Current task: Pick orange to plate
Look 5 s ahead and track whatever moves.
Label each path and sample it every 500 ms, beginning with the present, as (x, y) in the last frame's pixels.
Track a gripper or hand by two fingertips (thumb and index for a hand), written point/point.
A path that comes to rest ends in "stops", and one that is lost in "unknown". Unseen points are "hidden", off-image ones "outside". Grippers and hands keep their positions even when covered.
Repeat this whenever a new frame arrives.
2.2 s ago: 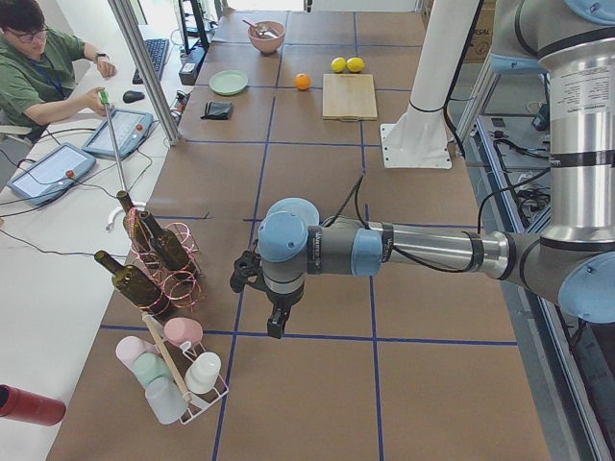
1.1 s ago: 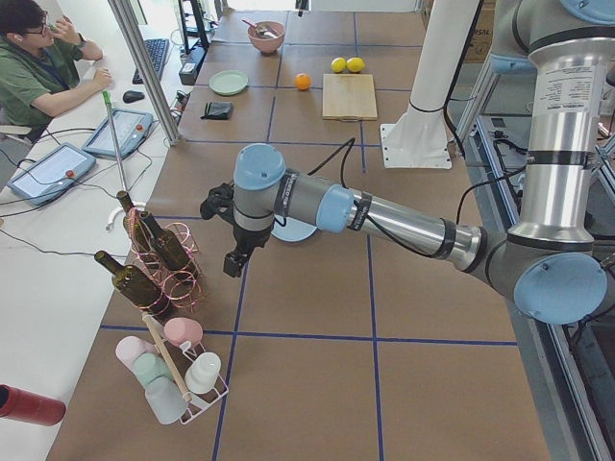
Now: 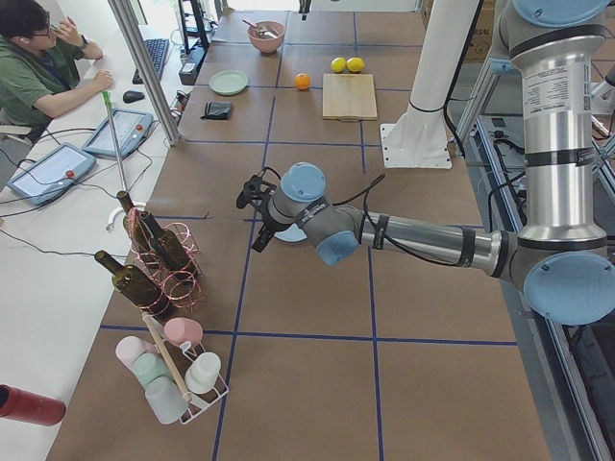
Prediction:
light blue plate: (293, 220) (293, 220) (293, 220) (292, 220) (287, 216) (285, 197) (271, 159) (284, 147) (297, 137) stops
hand on the left: (56, 34)/(51, 26) (56, 34)/(51, 26) (57, 35)/(52, 27) (59, 36)/(56, 28) (72, 36)/(73, 31) (70, 36)/(65, 28) (62, 34)/(55, 27) (60, 33)/(56, 24) stops
robot's left gripper: (258, 245)/(273, 221) (275, 250)/(279, 231) (284, 250)/(286, 231) (283, 245)/(283, 231) (282, 238)/(283, 236) (282, 219)/(283, 218) (271, 177)/(271, 176) (285, 151)/(285, 150) (295, 151)/(295, 150) (298, 154)/(298, 150) (292, 152)/(296, 135)

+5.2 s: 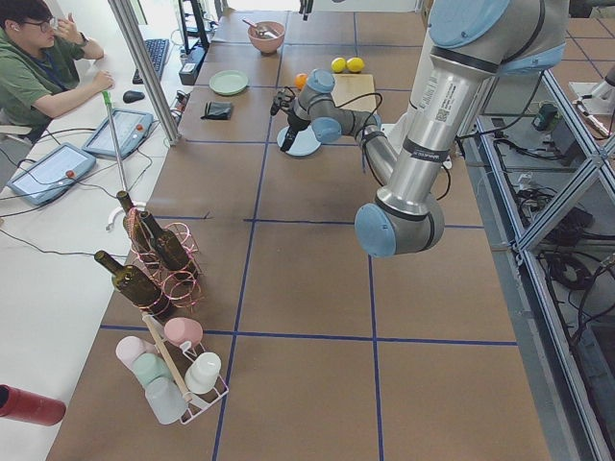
orange: (303, 82) (303, 82) (303, 82) (303, 82) (303, 82) (303, 82) (303, 82) (303, 82) (301, 82) (294, 95) (288, 112)
hand on the left: (57, 33)/(53, 23) (57, 33)/(53, 24) (57, 34)/(53, 24) (57, 34)/(53, 24) (57, 34)/(53, 24) (57, 34)/(53, 24) (57, 34)/(53, 24) (69, 52)/(69, 49) (89, 82)/(96, 88) stops
robot's left gripper: (282, 151)/(289, 134) (253, 190)/(266, 171) (233, 275)/(253, 251) (266, 334)/(282, 301) stops
robot's right gripper: (306, 23)/(302, 17) (299, 21)/(293, 15) (297, 25)/(293, 19) (300, 46)/(297, 37) (299, 69)/(297, 59) (300, 80)/(299, 69) (302, 84)/(300, 73) (303, 88)/(301, 76) (303, 91)/(302, 81) (294, 99)/(293, 89) (289, 121)/(290, 111)

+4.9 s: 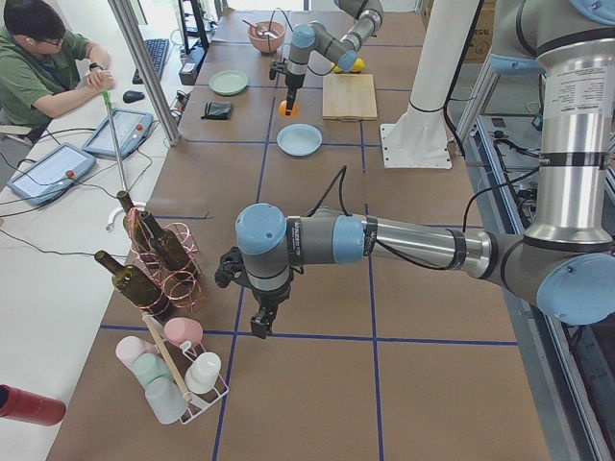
orange: (287, 109) (293, 123) (297, 134) stops
hand on the left: (89, 82)/(96, 87) (95, 77)/(102, 82) (103, 70)/(111, 74) (86, 63)/(81, 58) (79, 61)/(71, 54) stops
robot's right gripper: (288, 118)/(290, 108) (293, 141)/(296, 129) (297, 145)/(300, 132) (289, 132)/(292, 119) (276, 83)/(275, 72) (277, 43)/(273, 33) (297, 18)/(293, 9) (313, 10)/(312, 1) stops

